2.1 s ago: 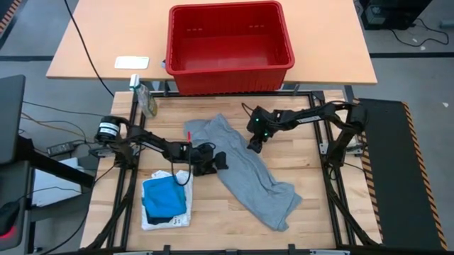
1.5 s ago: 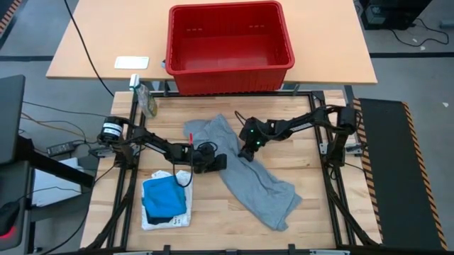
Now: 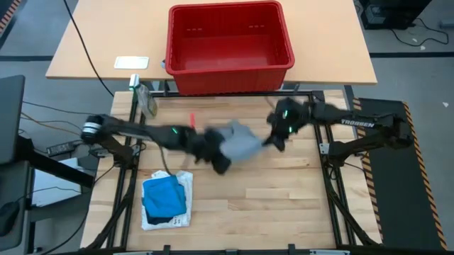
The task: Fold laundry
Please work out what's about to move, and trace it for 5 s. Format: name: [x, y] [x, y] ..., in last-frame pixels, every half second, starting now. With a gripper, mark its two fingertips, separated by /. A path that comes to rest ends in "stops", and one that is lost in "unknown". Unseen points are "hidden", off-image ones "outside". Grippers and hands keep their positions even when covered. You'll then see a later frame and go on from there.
gray shirt: [239, 142] [251, 160] [253, 153] [253, 153] [254, 155] [250, 159] [216, 171] [163, 187] [161, 199] [169, 202] [196, 189]
folded blue garment: [164, 197] [164, 197] [164, 197] [164, 197] [164, 197] [164, 197] [164, 197] [164, 197] [164, 197] [172, 195] [202, 183]
folded white shirt: [167, 200] [167, 200] [167, 200] [167, 200] [167, 200] [167, 200] [167, 200] [167, 200] [167, 200] [176, 197] [204, 186]
robot's left gripper: [227, 159]/[227, 159] [232, 160]/[232, 160] [233, 140]/[237, 141] [229, 138]/[239, 143] [238, 148]/[247, 153] [247, 156]/[248, 156] [217, 159]/[218, 159] [154, 177]/[155, 178] [143, 202]/[144, 204] [149, 202]/[152, 205] [184, 187]/[187, 189]
robot's right gripper: [262, 143]/[262, 143] [263, 152]/[263, 152] [269, 141]/[273, 139] [273, 153]/[284, 149] [267, 157]/[275, 156] [264, 160]/[264, 160] [233, 162]/[233, 162] [183, 185]/[183, 184] [175, 201]/[177, 199] [182, 198]/[190, 189] [215, 183]/[224, 173]

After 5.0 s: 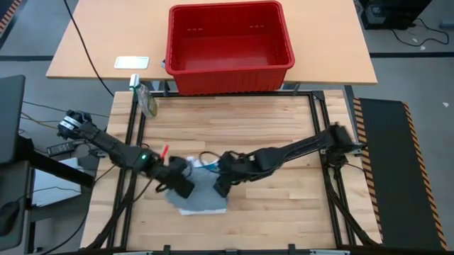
gray shirt: [196, 189] [230, 169] [240, 159] [240, 161] [239, 162] [238, 164] [236, 163] [236, 162] [235, 150] [237, 111] [232, 64]
folded blue garment: [202, 183] [231, 167] hidden hidden hidden [240, 163] [239, 162] [238, 160] [237, 145] [238, 104] [234, 55]
folded dark navy garment: hidden hidden [237, 171] [237, 170] [236, 170] [236, 170] [234, 170] [233, 169] [233, 157] hidden hidden
folded white shirt: [204, 186] [231, 174] [240, 169] [240, 169] [240, 169] [240, 169] [238, 168] [238, 166] [238, 154] [240, 119] [235, 72]
robot's left gripper: [184, 187]/[187, 189] [217, 166]/[219, 167] [230, 152]/[232, 154] [224, 158]/[231, 166] [211, 157]/[220, 168] [212, 161]/[221, 168] [221, 169]/[228, 174] [226, 171]/[231, 174] [231, 158]/[233, 159] [236, 123]/[238, 124] [227, 73]/[230, 74]
robot's right gripper: [215, 183]/[224, 173] [246, 170]/[254, 166] [270, 159]/[280, 159] [261, 167]/[270, 167] [258, 169]/[268, 169] [251, 169]/[266, 169] [249, 168]/[262, 170] [241, 168]/[250, 171] [240, 152]/[244, 153] [243, 117]/[244, 119] [241, 69]/[242, 69]

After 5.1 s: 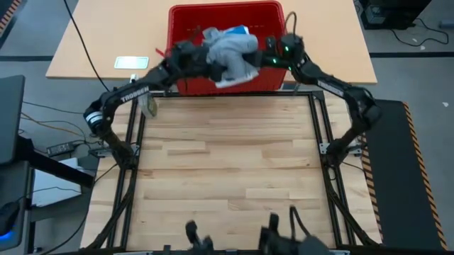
gray shirt: [231, 54] [233, 48] [236, 42] [238, 37] stops
folded white shirt: [233, 62] [225, 61] [217, 59] [210, 58] stops
robot's left gripper: [225, 66]/[228, 66] [215, 45]/[218, 45] [201, 53]/[211, 51] [198, 37]/[207, 41] [208, 59]/[213, 69] [194, 111]/[196, 116] [182, 130]/[182, 131] [188, 139]/[188, 140] [183, 143]/[183, 143] [179, 147]/[179, 147] [182, 153]/[182, 153]
robot's right gripper: [237, 61]/[239, 61] [230, 41]/[233, 42] [238, 47]/[246, 50] [238, 39]/[245, 39] [245, 63]/[247, 58] [276, 103]/[276, 103] [287, 123]/[287, 122] [286, 130]/[286, 130] [286, 140]/[286, 140] [287, 141]/[287, 141] [283, 146]/[283, 146]

